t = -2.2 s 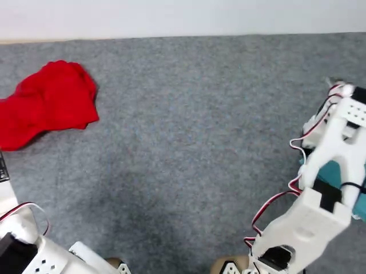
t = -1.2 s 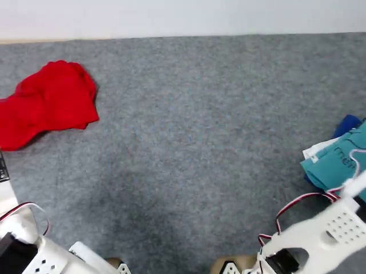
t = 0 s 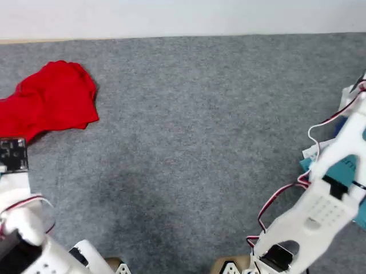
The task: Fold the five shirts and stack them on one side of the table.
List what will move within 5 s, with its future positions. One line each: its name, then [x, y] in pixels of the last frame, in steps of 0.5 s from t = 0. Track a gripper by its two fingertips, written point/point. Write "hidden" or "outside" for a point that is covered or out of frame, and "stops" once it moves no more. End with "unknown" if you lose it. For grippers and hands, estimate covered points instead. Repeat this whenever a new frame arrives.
red shirt: [47, 106] [47, 106] [47, 106] [47, 106] [58, 101] [123, 88] [173, 107] [151, 127] stops
left gripper: [24, 210]/[9, 208] [31, 164]/[14, 160] [66, 128]/[47, 120] [78, 126]/[59, 115] [83, 104]/[78, 100] [131, 71]/[127, 68] [145, 83]/[140, 80] [109, 117]/[101, 113] [87, 115]/[75, 111] [51, 126]/[37, 122] [41, 135]/[28, 131]
right gripper: [350, 116]/[359, 114] [320, 163]/[329, 162] [307, 184]/[316, 184] [306, 185]/[315, 185] [306, 185]/[315, 185] [304, 182]/[313, 182] [296, 174]/[307, 174] [279, 181]/[291, 180] [249, 174]/[263, 170] [214, 159]/[229, 152] [181, 155]/[193, 148]

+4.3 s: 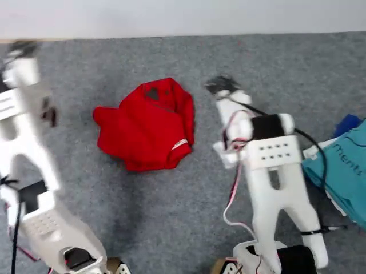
red shirt: [149, 127] [149, 127] [149, 127] [151, 128] [162, 134] [171, 139] stops
left gripper: [54, 123]/[41, 118] [45, 131]/[32, 127] [35, 140]/[23, 136] [36, 142]/[23, 139] [45, 139]/[33, 135] [45, 139]/[33, 135] [45, 139]/[33, 135] [46, 139]/[33, 136] [47, 141]/[33, 138] stops
right gripper: [227, 161]/[243, 154] [194, 157]/[207, 150] [162, 153]/[172, 146] [152, 147]/[159, 142] [193, 142]/[198, 140] [225, 147]/[234, 143] [204, 167]/[219, 158] [194, 184]/[209, 174] [200, 181]/[212, 174] [204, 176]/[214, 171] [206, 168]/[212, 166]

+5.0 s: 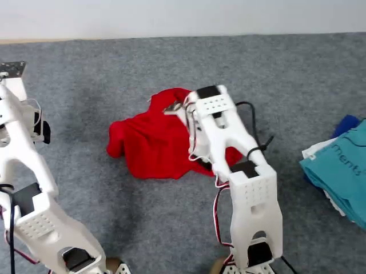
red shirt: [171, 137] [178, 135] [215, 151] [237, 161] [237, 161] [237, 161] [237, 161] [235, 159] [227, 154] [218, 153] [215, 169]
left gripper: [47, 142]/[34, 138] [67, 127]/[54, 123] [128, 122]/[115, 116] [169, 127]/[157, 120] [181, 149]/[171, 141] [191, 150]/[180, 143] [201, 147]/[188, 139] [203, 146]/[194, 140] [196, 145]/[191, 141] [179, 145]/[175, 142] [164, 183]/[160, 180]
right gripper: [206, 168]/[212, 166] [245, 120]/[249, 118] [288, 145]/[293, 143] [312, 163]/[316, 160] [306, 169]/[311, 166] [303, 164]/[308, 161] [301, 157]/[306, 154] [300, 154]/[305, 151] [300, 154]/[305, 151] [299, 147]/[304, 144] [291, 136]/[296, 133]

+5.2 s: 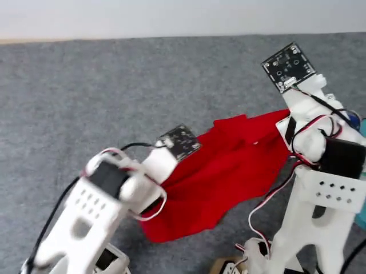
red shirt: [214, 175] [213, 184] [213, 185] [213, 186] [213, 186] [212, 185] [206, 170] [200, 132] [190, 143] [180, 153] [169, 163]
left gripper: [158, 198]/[154, 195] [170, 187]/[149, 174] [190, 138]/[171, 126] [218, 128]/[201, 119] [228, 129]/[212, 119] [223, 132]/[218, 128] [201, 94]/[196, 91] [139, 57]/[134, 54] [125, 96]/[116, 93] [112, 135]/[99, 132] [98, 174]/[81, 171]
right gripper: [288, 131]/[292, 128] [307, 136]/[312, 134] [307, 144]/[311, 142] [305, 148]/[309, 146] [305, 148]/[309, 146] [301, 147]/[305, 144] [302, 143]/[307, 140] [304, 107]/[309, 104] [287, 107]/[292, 104] [270, 107]/[274, 104] [253, 107]/[257, 104]

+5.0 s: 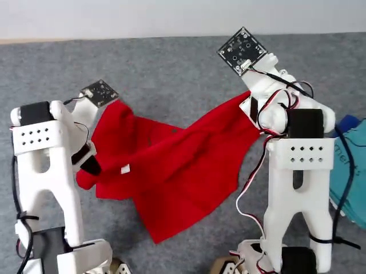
red shirt: [169, 163] [171, 163] [172, 163] [173, 163] [173, 162] [173, 160] [171, 155] [173, 156] [170, 135] [167, 114] [164, 124]
left gripper: [98, 174]/[81, 171] [102, 166]/[86, 163] [107, 158]/[90, 156] [112, 154]/[96, 151] [118, 160]/[105, 153] [115, 141]/[111, 138] [105, 125]/[101, 122] [110, 141]/[105, 137] [92, 101]/[87, 98] [73, 62]/[69, 58] [56, 88]/[52, 84]
right gripper: [253, 107]/[257, 104] [254, 109]/[259, 106] [255, 110]/[260, 107] [256, 111]/[261, 108] [256, 111]/[261, 108] [257, 110]/[261, 107] [258, 104]/[263, 101] [259, 105]/[264, 102] [266, 85]/[271, 82] [273, 65]/[277, 62] [284, 56]/[289, 53]

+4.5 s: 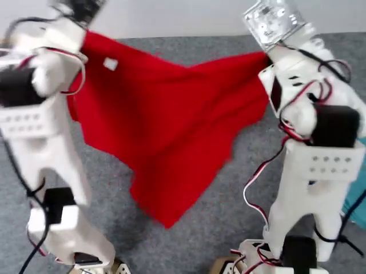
red shirt: [167, 114] [164, 124] [160, 133] [157, 147] [154, 162] [150, 161] [144, 148] [155, 130] [172, 123] [187, 135] [184, 157]
left gripper: [73, 62]/[69, 58] [56, 88]/[52, 84] [39, 114]/[35, 111] [48, 145]/[43, 142] [62, 178]/[58, 175] [52, 172]/[48, 169] [26, 140]/[21, 137] [10, 119]/[7, 117] [2, 123]/[0, 123] [1, 151]/[0, 153] [13, 134]/[10, 134]
right gripper: [273, 65]/[277, 62] [284, 56]/[289, 53] [295, 47]/[301, 44] [257, 71]/[262, 68] [206, 104]/[211, 101] [199, 107]/[204, 104] [221, 90]/[226, 87] [295, 55]/[299, 53] [352, 46]/[356, 44] [364, 74]/[365, 72] [344, 73]/[346, 71]

